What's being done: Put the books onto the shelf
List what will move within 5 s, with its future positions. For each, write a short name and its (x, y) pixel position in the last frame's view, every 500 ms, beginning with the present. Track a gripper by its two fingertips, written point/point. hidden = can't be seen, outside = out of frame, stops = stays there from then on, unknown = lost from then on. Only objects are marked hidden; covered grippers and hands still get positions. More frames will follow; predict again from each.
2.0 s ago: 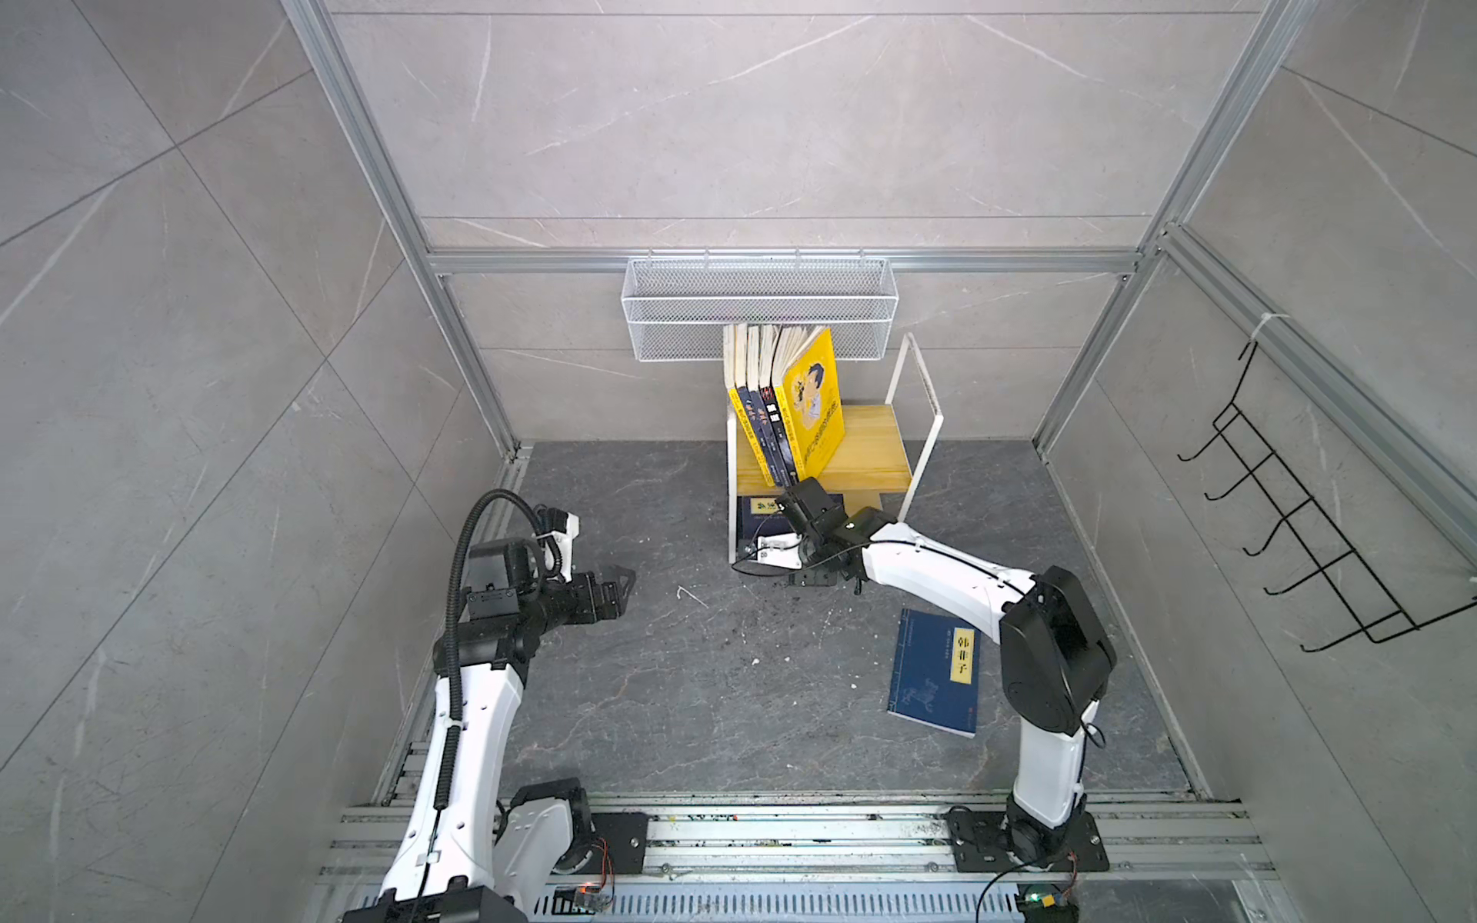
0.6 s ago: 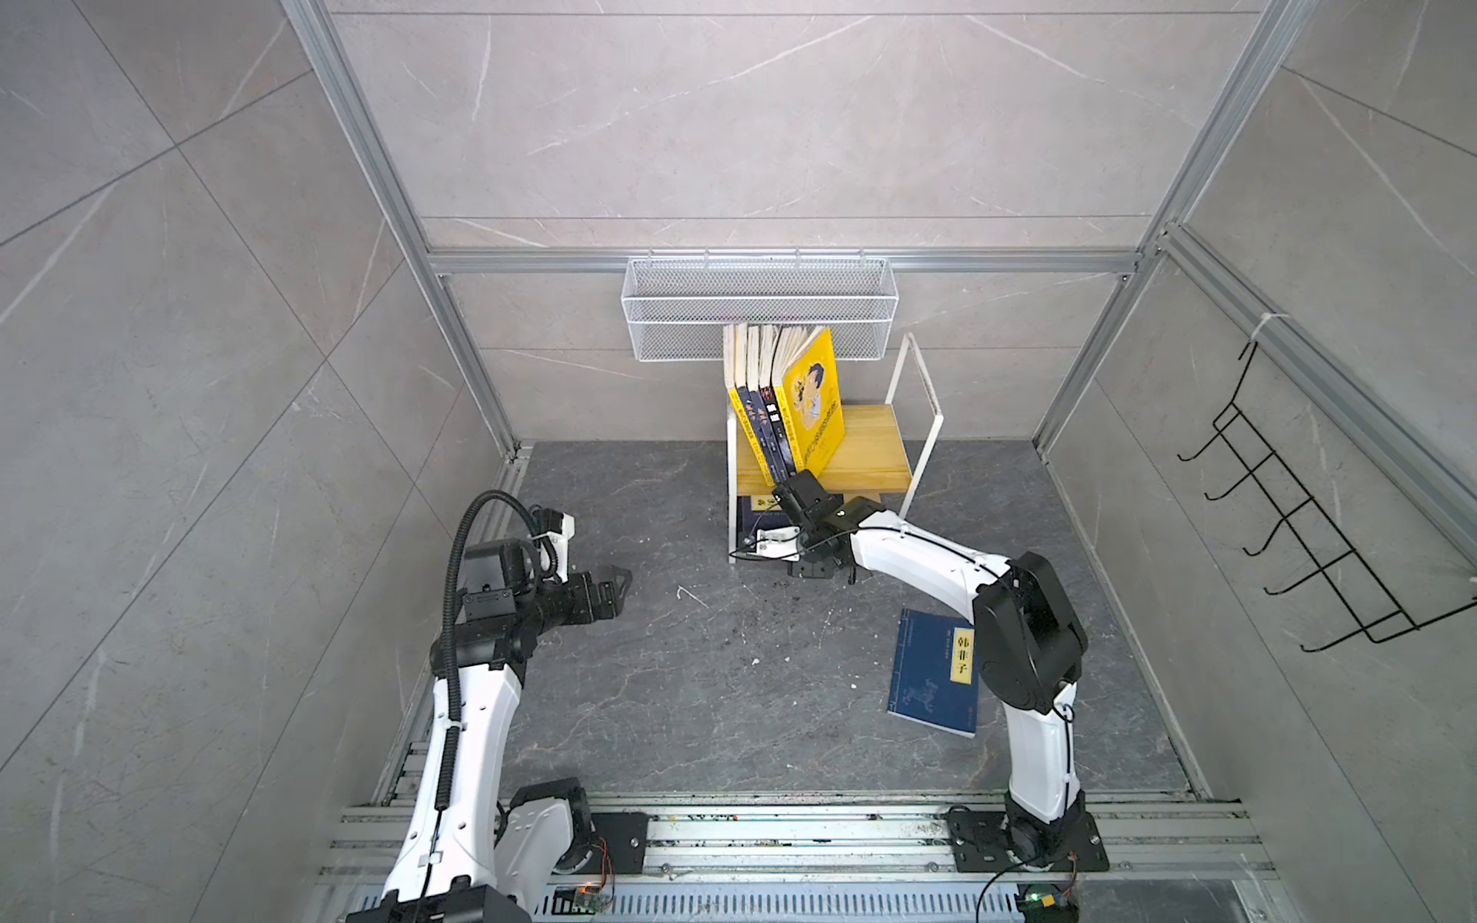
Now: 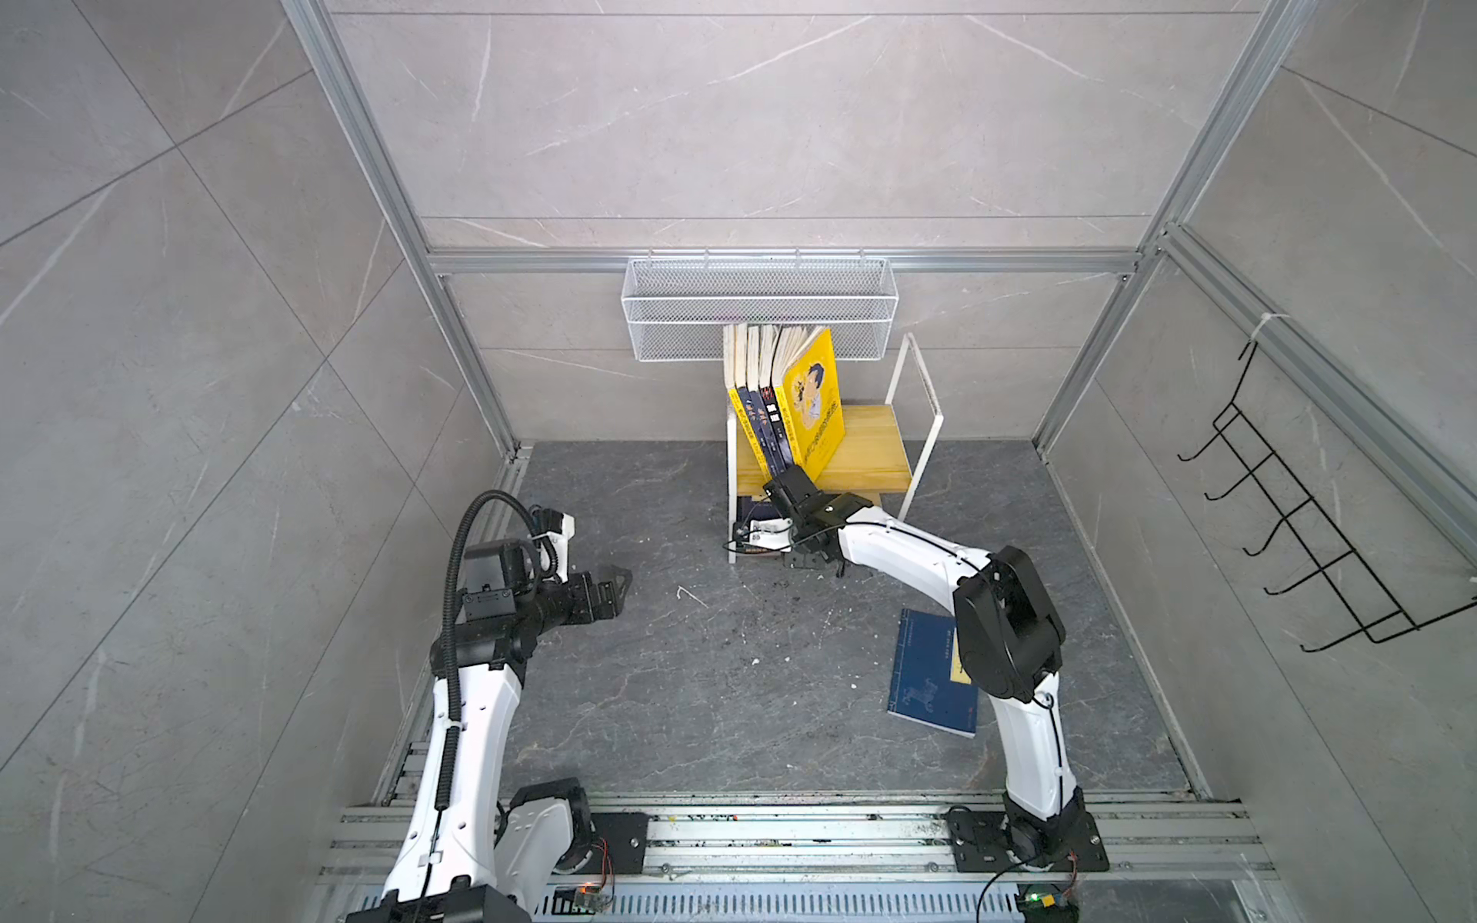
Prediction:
blue book with yellow label: (935, 671) (935, 671) (935, 671) (935, 671) (935, 671) (933, 671) (898, 656) (856, 637) (837, 637) (796, 650) (757, 655)
robot's left gripper: (574, 580)/(629, 575) (574, 580)/(628, 575) (576, 580)/(631, 575) (581, 582)/(635, 577) (585, 583)/(638, 579) (585, 583)/(638, 579) (596, 582)/(646, 578) (606, 585)/(651, 578) (632, 604)/(669, 593) (657, 618)/(693, 605) (664, 583)/(698, 593)
robot's right gripper: (796, 546)/(797, 530) (798, 543)/(799, 528) (814, 552)/(824, 525) (859, 603)/(898, 587) (932, 635)/(973, 653) (952, 658)/(983, 679) (910, 654)/(934, 668) (891, 645)/(893, 646) (864, 641)/(866, 642) (819, 652)/(820, 651) (784, 645)/(785, 643)

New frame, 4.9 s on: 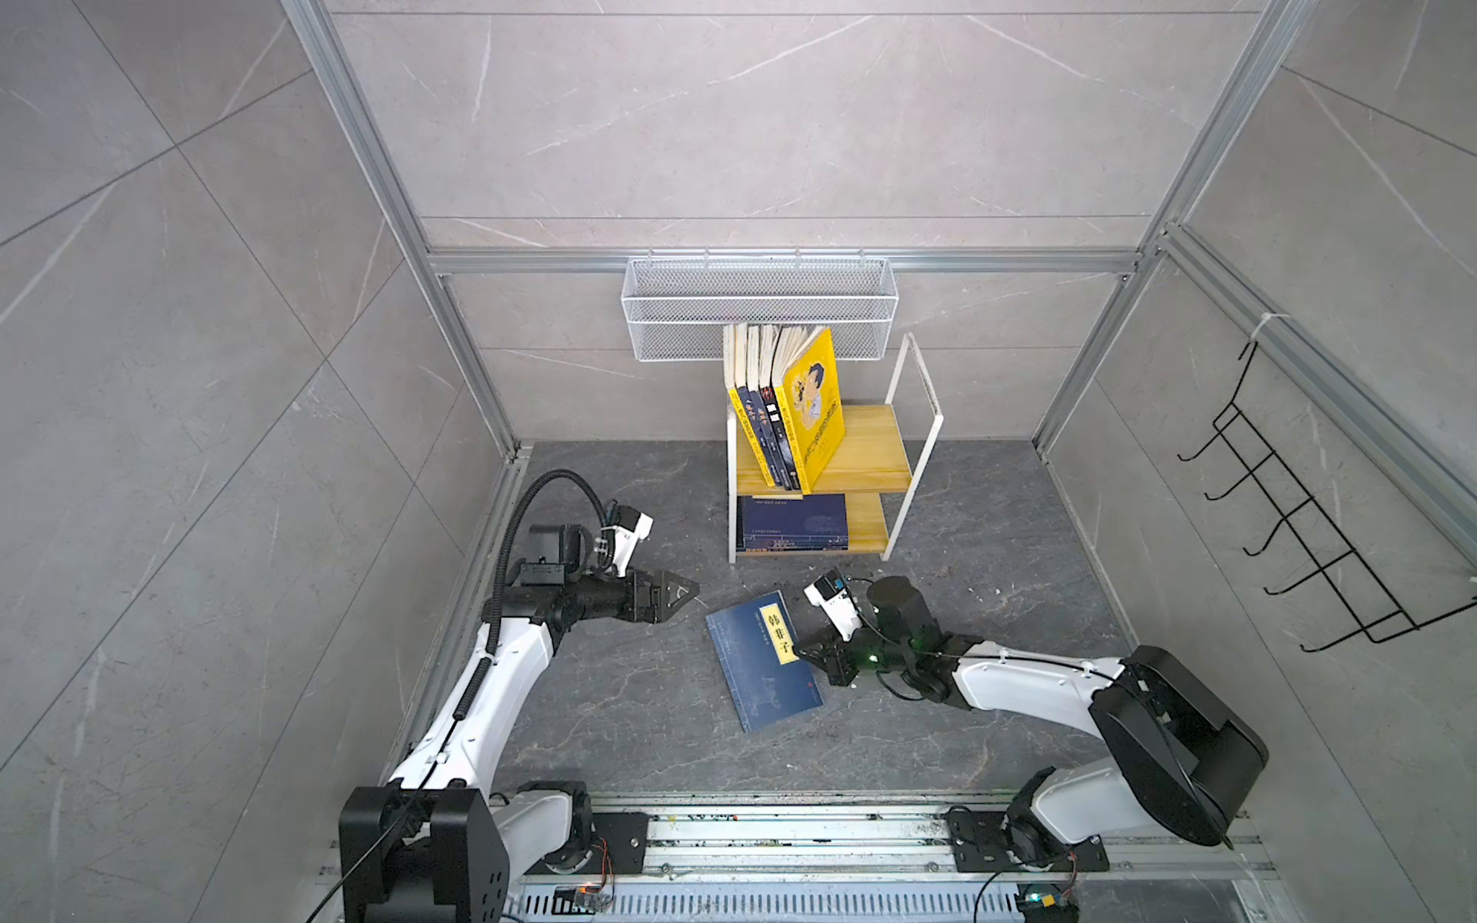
blue book with yellow label: (764, 660) (733, 637) (728, 638) (721, 629) (712, 608) (701, 601) (689, 616) (676, 630) (676, 630) (679, 628) (688, 625)
robot's left gripper: (662, 583)/(697, 589) (667, 601)/(698, 609) (682, 611)/(691, 612) (679, 603)/(682, 602) (666, 586)/(668, 584) (663, 585)/(665, 583) (660, 586)/(665, 581) (658, 583)/(662, 580) (620, 609)/(653, 596) (627, 623)/(657, 609) (642, 615)/(657, 607)
robot's right gripper: (794, 649)/(795, 648) (762, 626)/(763, 624) (755, 625)/(756, 623) (743, 629)/(755, 608) (692, 638)/(714, 607) (661, 631)/(680, 605) (698, 624)/(699, 623) (733, 622)/(735, 621) (729, 633)/(755, 613) (731, 632)/(757, 631) (720, 628)/(741, 631)

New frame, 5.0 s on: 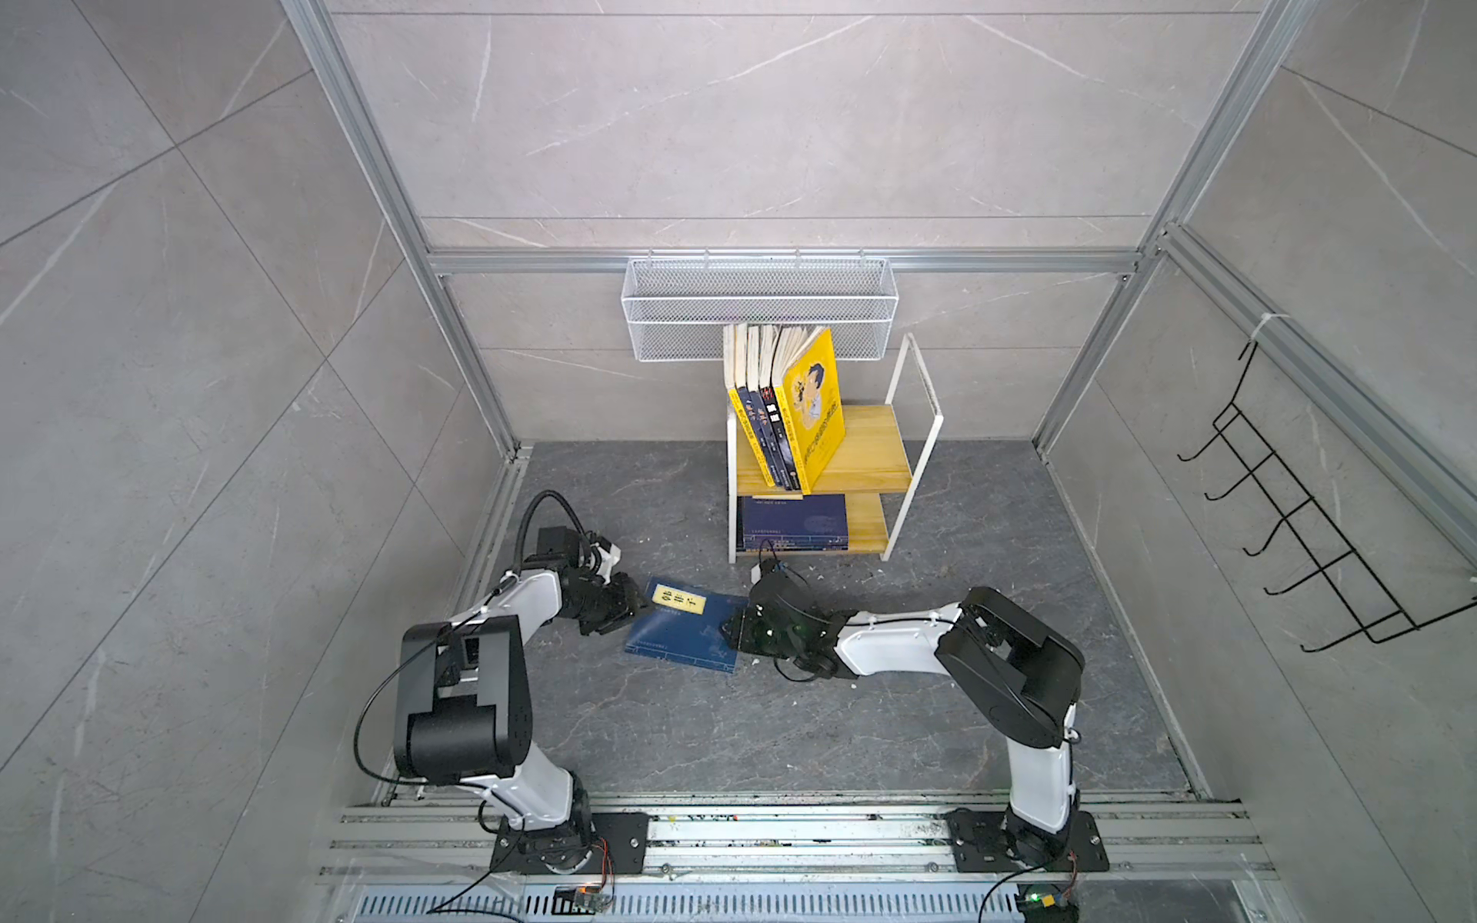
blue book with yellow label: (688, 625) (701, 620) (704, 618) (709, 618) (715, 617) (742, 594) (781, 558) (806, 524) (798, 519) stops
robot's left gripper: (642, 615)/(657, 607) (658, 607)/(659, 606) (662, 606)/(663, 605) (662, 606)/(663, 605) (635, 597)/(661, 585) (607, 596)/(653, 587) stops
robot's right gripper: (720, 628)/(741, 631) (732, 633)/(756, 634) (707, 671)/(732, 642) (706, 666)/(718, 638) (730, 640)/(731, 637) (772, 611)/(773, 607) (817, 564)/(817, 560) (820, 535)/(820, 532) (815, 542)/(815, 539) (802, 548)/(802, 544) (809, 562)/(807, 538)

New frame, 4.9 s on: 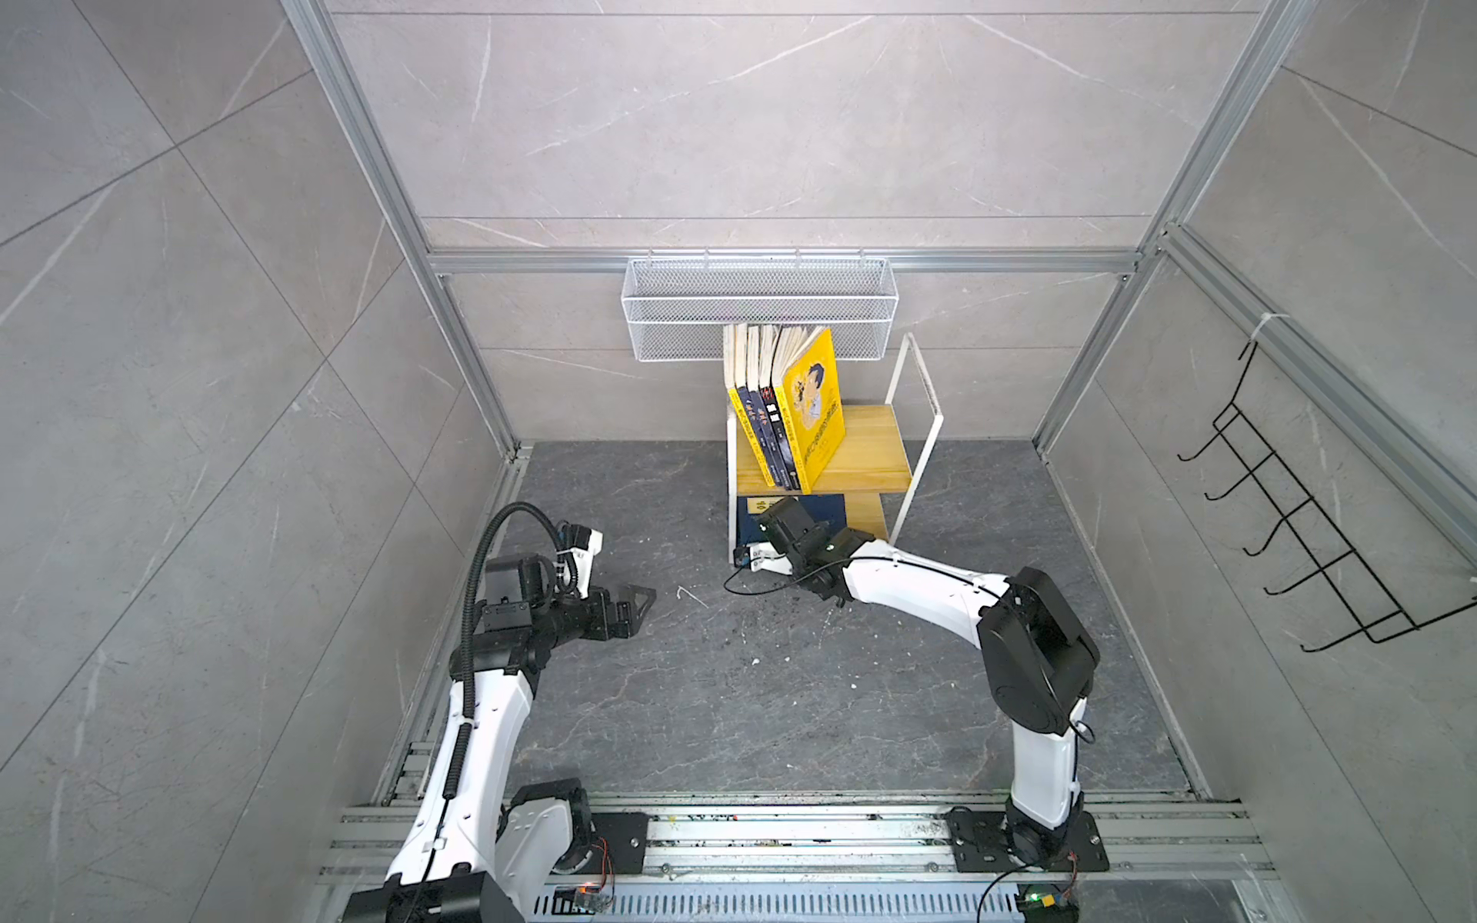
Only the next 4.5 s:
robot's left gripper: (604, 591)/(653, 594) (604, 592)/(653, 594) (604, 592)/(653, 595) (604, 593)/(653, 595) (603, 593)/(652, 595) (603, 593)/(651, 595) (596, 572)/(647, 581) (593, 582)/(644, 590) (577, 583)/(631, 585) (564, 579)/(618, 575)
robot's right gripper: (807, 554)/(805, 533) (804, 572)/(801, 546) (789, 569)/(788, 540) (791, 562)/(792, 536) (795, 538)/(796, 520) (797, 545)/(800, 522) (834, 587)/(857, 545) (895, 606)/(950, 578) (946, 579)/(1006, 580) (932, 574)/(988, 576)

